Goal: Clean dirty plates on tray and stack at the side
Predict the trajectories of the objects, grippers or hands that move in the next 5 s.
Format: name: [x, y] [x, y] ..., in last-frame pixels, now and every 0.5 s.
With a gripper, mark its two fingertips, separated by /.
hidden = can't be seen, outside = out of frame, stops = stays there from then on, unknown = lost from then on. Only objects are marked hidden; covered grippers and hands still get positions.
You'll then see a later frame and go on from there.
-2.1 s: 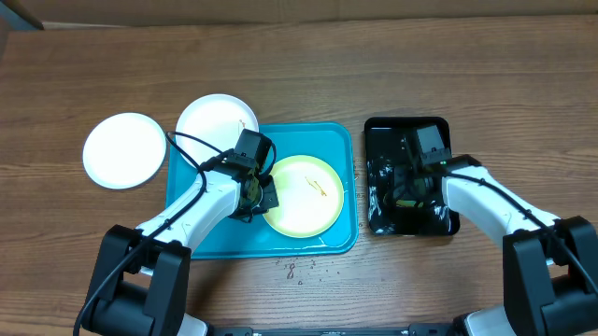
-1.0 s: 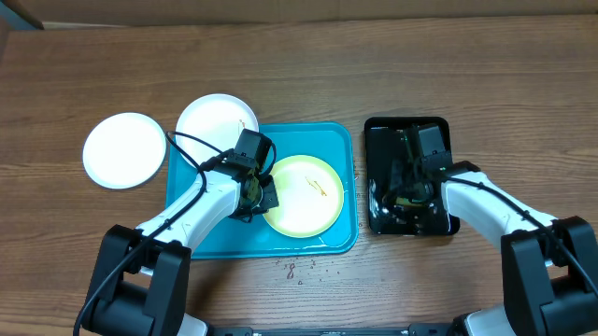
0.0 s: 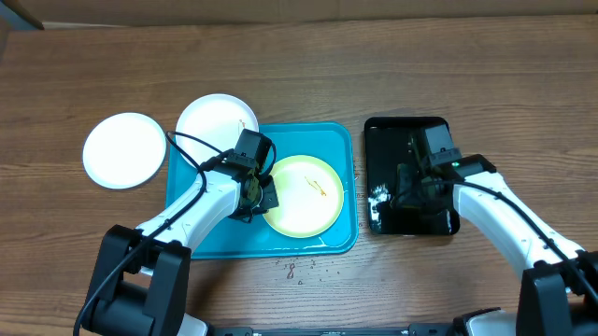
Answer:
green and yellow sponge: [408, 199] [409, 202] [409, 203] [409, 204] [411, 201] [410, 185] [382, 173] [348, 181] [321, 188] stops
robot's right gripper: [405, 195]/[421, 196] [405, 199]/[428, 202] [399, 187]/[432, 190] [407, 199]/[419, 200] [418, 177]/[419, 178] [416, 179]/[417, 179] [373, 181]/[374, 181] [329, 188]/[329, 188] [322, 192]/[343, 181] [330, 184]/[336, 181] [330, 182]/[330, 182]

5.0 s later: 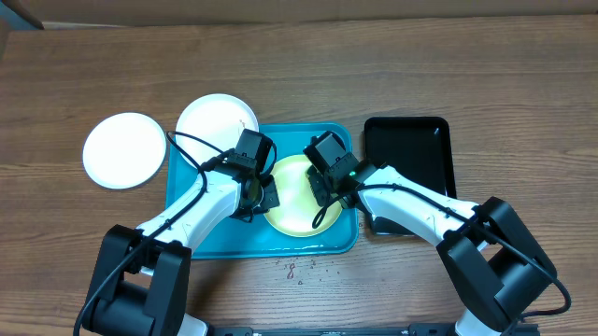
yellow plate: [303, 195] [304, 194] [304, 194] [304, 194] [304, 194] [304, 194] [286, 176] [268, 156] [290, 136] [283, 134] [228, 129]
green and yellow sponge: [320, 185] [316, 183] [313, 182] [308, 181] [312, 176] [382, 168] [398, 180] [409, 194] stops
robot's left gripper: [261, 204]/[262, 204] [261, 203]/[262, 203] [261, 203]/[262, 203] [261, 203]/[262, 203] [261, 203]/[262, 203] [262, 203]/[262, 203] [256, 203]/[256, 203] [226, 157]/[226, 157] [255, 140]/[255, 140] [261, 133]/[261, 133] [270, 132]/[270, 132]
robot's right gripper: [331, 183]/[331, 182] [327, 183]/[327, 183] [319, 186]/[319, 186] [309, 193]/[309, 193] [315, 175]/[315, 175] [386, 167]/[386, 167] [413, 188]/[419, 189] [395, 187]/[438, 192] stops

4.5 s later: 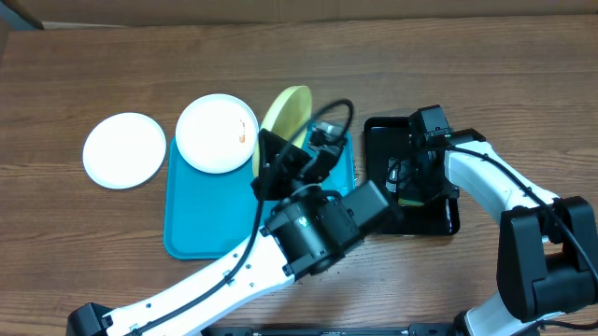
yellow plate: [282, 133] [224, 129] [167, 125] [121, 124] [122, 136] [123, 148] stops
white plate: [217, 133] [217, 133] [217, 133] [217, 133] [217, 133] [217, 133] [217, 133] [217, 133] [220, 134] [227, 136] [235, 137]
robot's left gripper: [264, 133]/[264, 133] [270, 132]/[270, 132] [187, 131]/[187, 131] [64, 158]/[64, 158] [86, 175]/[86, 175] [91, 185]/[118, 148] [161, 137]/[193, 121] [179, 153]/[196, 147] [189, 157]/[199, 154] [221, 182]/[231, 180] [227, 168]/[249, 166]

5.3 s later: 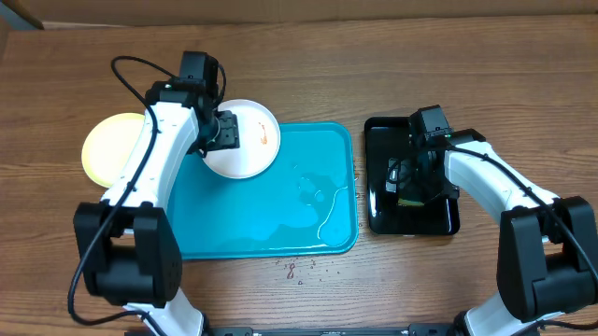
white plate: [239, 138] [237, 141] [235, 143] [235, 143] [241, 146] [254, 155] [264, 167] [275, 178] [280, 183] stops
robot's left gripper: [201, 145]/[232, 140] [201, 153]/[226, 151] [225, 177]/[249, 174] [254, 164]/[254, 164] [256, 174]/[256, 174] [291, 188]/[291, 188] [304, 209]/[304, 209] [258, 177]/[282, 176] [222, 188]/[240, 184] [235, 194]/[247, 192] [244, 193]/[244, 193]

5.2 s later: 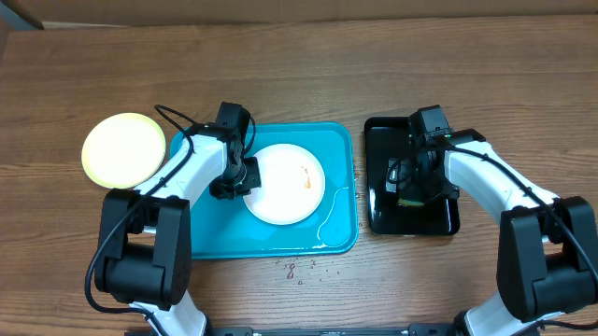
white plate: [284, 184] [291, 178] [294, 174] stops
green and yellow sponge: [410, 195] [411, 194] [407, 194] [405, 196] [404, 194] [404, 194] [406, 194] [414, 194] [414, 187] [414, 187] [382, 182]
robot's left gripper: [245, 192]/[245, 192] [251, 189]/[252, 189] [255, 180]/[255, 180] stops
robot's right gripper: [395, 187]/[438, 192] [393, 181]/[436, 186] [380, 188]/[420, 194] [401, 196]/[409, 197] [396, 183]/[423, 186] [399, 179]/[425, 181] [399, 179]/[421, 181] [416, 191]/[416, 191] [417, 173]/[418, 173] [417, 176]/[417, 176] [377, 167]/[377, 167]

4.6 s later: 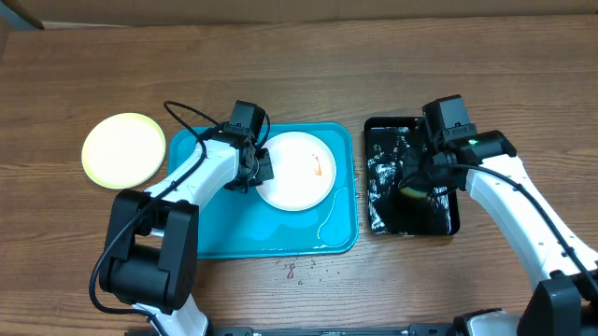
white plate: [295, 171] [295, 171] [295, 171] [295, 171] [295, 171] [295, 171] [295, 171] [295, 171] [295, 171] [295, 171] [270, 165]
green and yellow sponge: [414, 188] [375, 181] [335, 174] [318, 171] [317, 170] [320, 175] [316, 172] [333, 149] [363, 149] [412, 185] [410, 189]
robot's left gripper: [255, 178]/[255, 178] [255, 178]/[256, 178] [256, 177]/[256, 177] [256, 177]/[256, 177] [256, 177]/[256, 177] [256, 177]/[256, 177] [256, 177]/[256, 177] [256, 177]/[256, 177] [256, 177]/[256, 177] [254, 179]/[254, 179] [225, 167]/[225, 167]
robot's right gripper: [417, 175]/[417, 175] [360, 165]/[360, 165] [321, 163]/[322, 163] [315, 160]/[333, 153] [316, 161]/[330, 155] [325, 165]/[325, 165] [315, 168]/[315, 168] [300, 172]/[301, 172] [395, 160]/[395, 160] [413, 176]/[419, 176] [396, 176]/[439, 178]

